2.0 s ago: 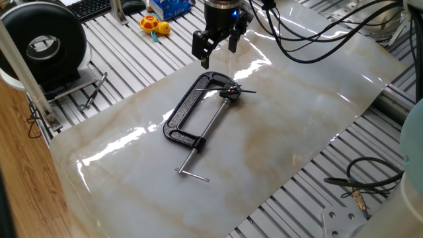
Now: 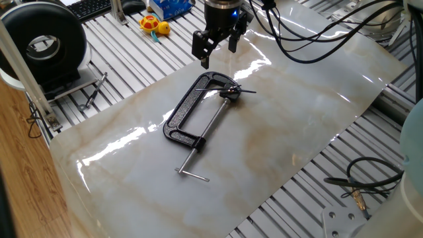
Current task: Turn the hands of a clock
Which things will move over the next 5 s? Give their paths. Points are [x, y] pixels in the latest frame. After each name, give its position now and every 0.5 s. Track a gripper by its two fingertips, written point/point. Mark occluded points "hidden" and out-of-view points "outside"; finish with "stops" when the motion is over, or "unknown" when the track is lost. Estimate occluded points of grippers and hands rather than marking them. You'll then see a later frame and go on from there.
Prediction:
gripper: [205, 66]/[230, 52] [205, 66]/[230, 52] [205, 66]/[230, 52] [221, 59]/[221, 58] [225, 54]/[225, 54] [226, 55]/[227, 55] [223, 59]/[223, 59] [222, 61]/[222, 61] [225, 61]/[226, 60] stops

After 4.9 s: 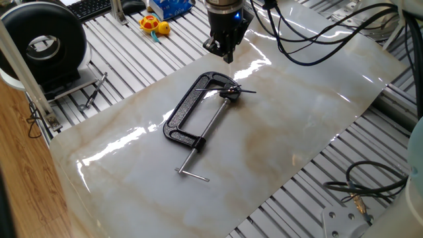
gripper: [227, 61]/[227, 60] [214, 67]/[216, 66] [197, 75]/[210, 66] [198, 76]/[208, 68] [198, 80]/[208, 71] [200, 85]/[209, 76] [198, 89]/[208, 80] [197, 92]/[206, 83] [200, 91]/[208, 81] [205, 86]/[212, 77] [204, 86]/[212, 78]

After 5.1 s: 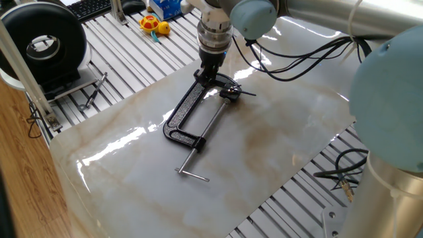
gripper: [204, 86]/[211, 78] [205, 81]/[212, 74] [218, 73]/[224, 65] [222, 72]/[229, 64] [223, 71]/[229, 64] [221, 71]/[226, 63] [224, 70]/[229, 63] [231, 75]/[237, 67] [235, 72]/[240, 65] [232, 69]/[237, 61] [237, 61]/[237, 61]

